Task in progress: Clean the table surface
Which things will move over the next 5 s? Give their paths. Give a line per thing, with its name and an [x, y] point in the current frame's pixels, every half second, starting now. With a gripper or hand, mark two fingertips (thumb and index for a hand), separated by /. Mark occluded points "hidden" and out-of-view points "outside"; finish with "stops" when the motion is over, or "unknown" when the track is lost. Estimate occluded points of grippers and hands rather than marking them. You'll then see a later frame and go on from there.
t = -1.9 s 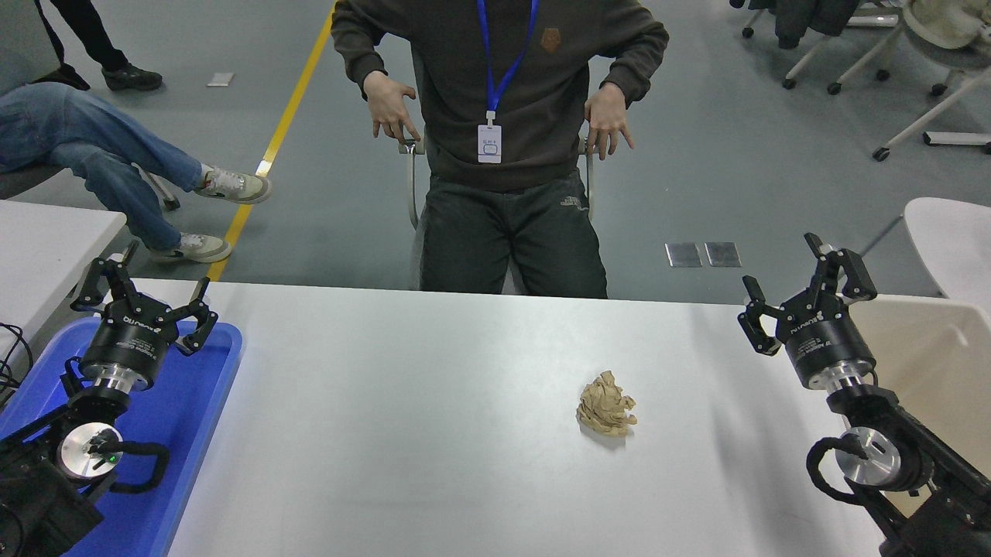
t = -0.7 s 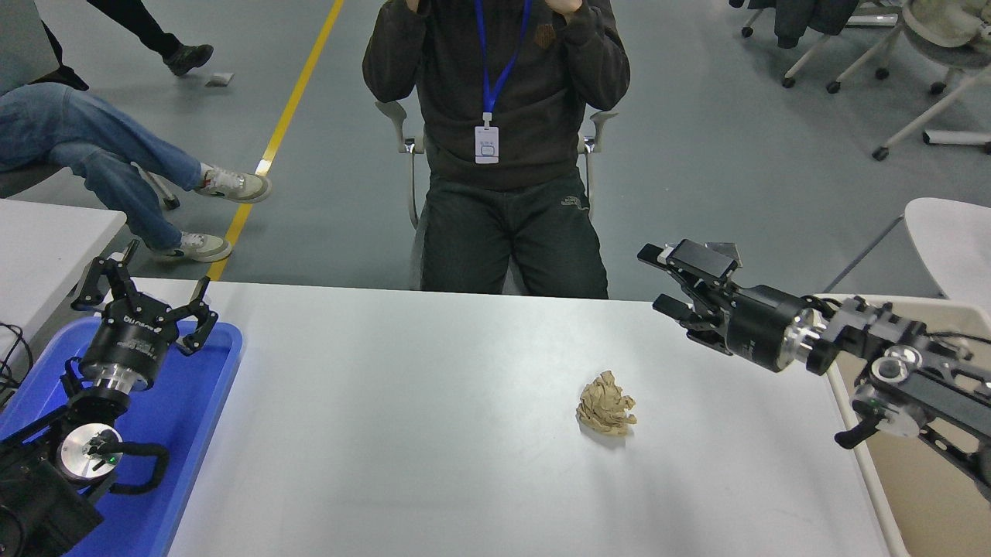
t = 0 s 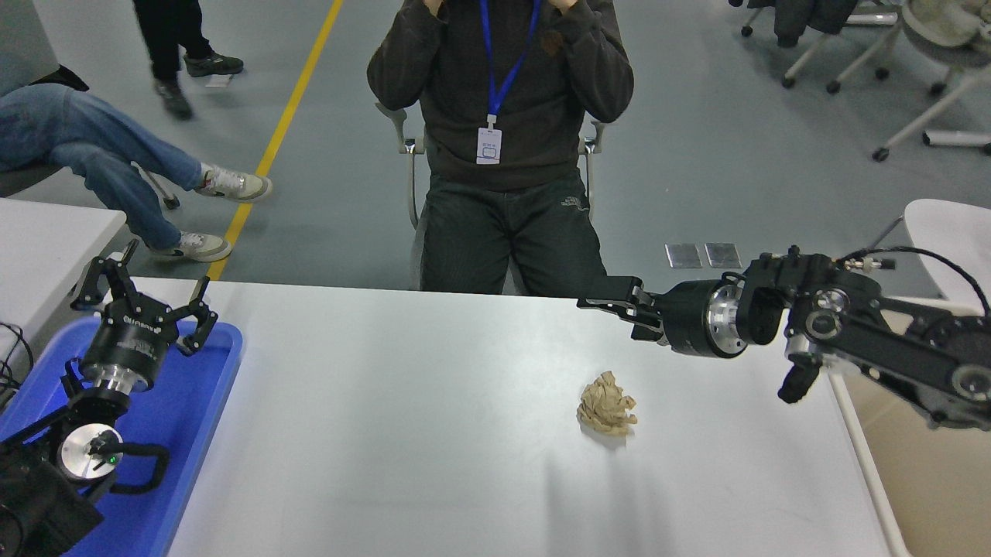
seated person's left hand (as seen in image): [440, 5]/[437, 0] [454, 2]/[463, 0] [456, 2]/[466, 0] [453, 2]/[462, 0] [446, 2]/[454, 0] [437, 3]/[435, 0] [443, 3]/[447, 0] [455, 3]/[465, 0] [465, 3]/[481, 0] [470, 3]/[492, 2] [481, 3]/[507, 8]
seated person's right hand (as seen in image): [551, 2]/[556, 0] [532, 4]/[526, 0] [537, 3]/[533, 0] [542, 3]/[539, 0] [553, 2]/[550, 0] [557, 2]/[556, 0] [551, 2]/[548, 0] [539, 2]/[530, 3] [528, 3]/[514, 5] stops
passer-by's reaching hand: outside outside outside outside outside [701, 34]/[692, 45] [780, 37]/[771, 54] [834, 156]/[820, 171] [880, 263]/[863, 275] [890, 292]/[881, 303] [893, 296]/[887, 310]
robot's right gripper: [573, 300]/[623, 330] [536, 344]/[593, 374] [513, 374]/[569, 407] [541, 378]/[598, 404] [539, 379]/[596, 394] [558, 384]/[616, 396] [568, 393]/[625, 405] [569, 400]/[621, 408] [601, 404]/[601, 404] [594, 400]/[594, 400] [592, 385]/[592, 385]

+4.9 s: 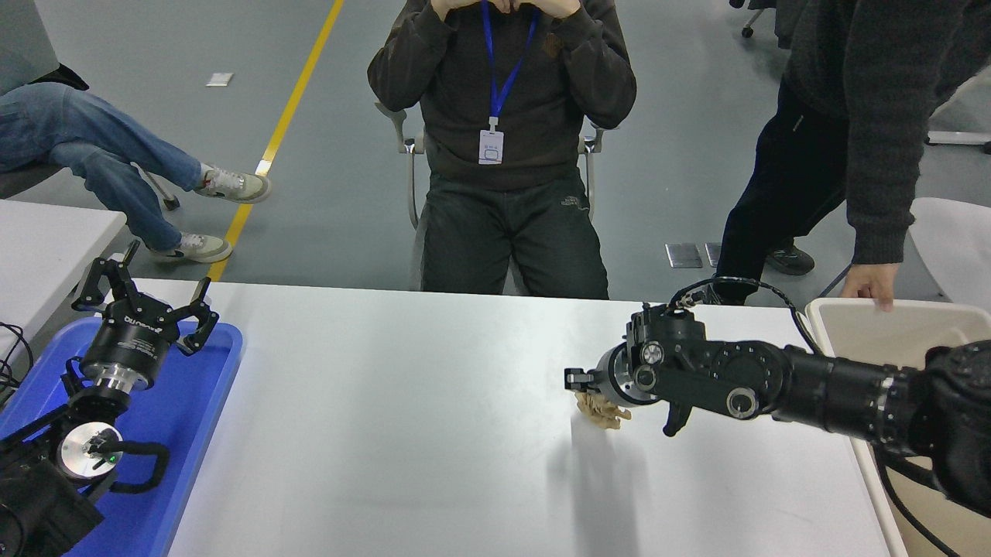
crumpled brown paper ball: [602, 404] [625, 389] [654, 341] [702, 318] [789, 317] [907, 335] [972, 366] hidden [979, 429] [969, 435] [965, 436]
seated person's left hand (as seen in image): [480, 3]/[506, 8] [483, 3]/[508, 9] [488, 5]/[509, 14] [490, 5]/[509, 17] [495, 9]/[510, 24] [500, 14]/[510, 32] [504, 17]/[509, 38] [506, 19]/[509, 42] stops
seated person's right hand (as seen in image): [526, 5]/[514, 8] [526, 5]/[514, 8] [526, 5]/[516, 10] [526, 5]/[517, 11] [528, 4]/[516, 10] [532, 2]/[516, 16] [530, 1]/[516, 23] stops
passer-by's reaching hand: [893, 296]/[887, 309] [892, 297]/[884, 312] [890, 299]/[881, 316] [890, 300]/[880, 317] [890, 301]/[880, 317] [891, 303]/[882, 320] [880, 290]/[863, 307] [811, 194]/[792, 208] [775, 85]/[761, 99] [744, 30]/[731, 44] [718, 17]/[707, 34]
robot's right gripper: [587, 389]/[587, 389] [612, 368]/[612, 368] [635, 318]/[635, 318] [677, 298]/[677, 298] [768, 294]/[768, 294] [901, 310]/[901, 310] [985, 342]/[985, 342] outside outside [967, 416]/[967, 416] [970, 414]/[970, 414]

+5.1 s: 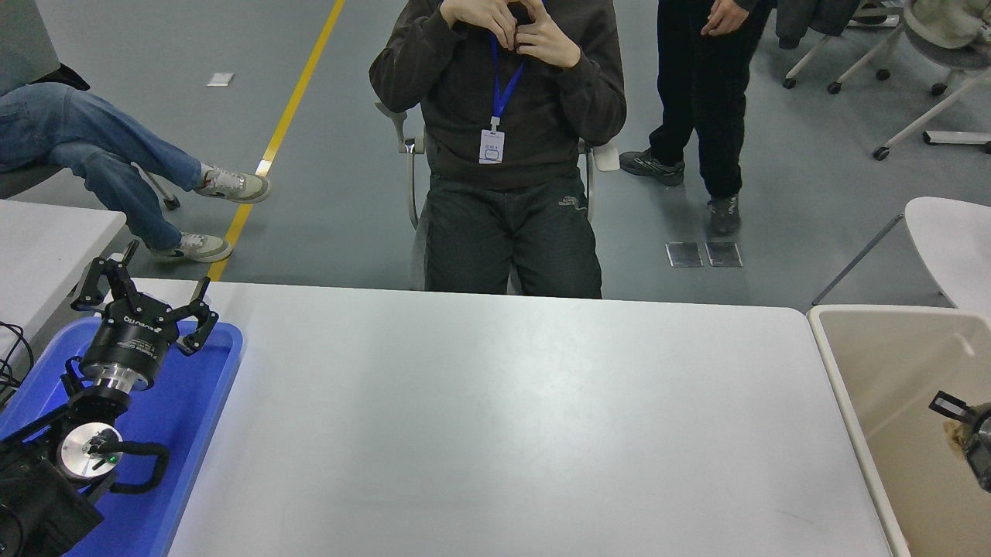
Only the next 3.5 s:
seated person's left hand (as seen in image): [508, 22]/[513, 46] [508, 22]/[513, 46] [508, 22]/[513, 46] [509, 22]/[513, 46] [510, 22]/[515, 46] [512, 21]/[517, 46] [518, 17]/[523, 43] [526, 11]/[533, 34]
seated person's right hand (as seen in image): [523, 0]/[517, 29] [523, 0]/[517, 29] [523, 0]/[517, 29] [524, 0]/[518, 29] [526, 1]/[519, 28] [530, 3]/[521, 24] [535, 3]/[526, 17] [545, 2]/[536, 12]
robot's right gripper: [938, 398]/outside [938, 398]/outside [943, 390]/outside [959, 365]/outside [973, 318]/[988, 379] [971, 283]/[935, 338] [908, 253]/[851, 295] [895, 204]/[827, 243]

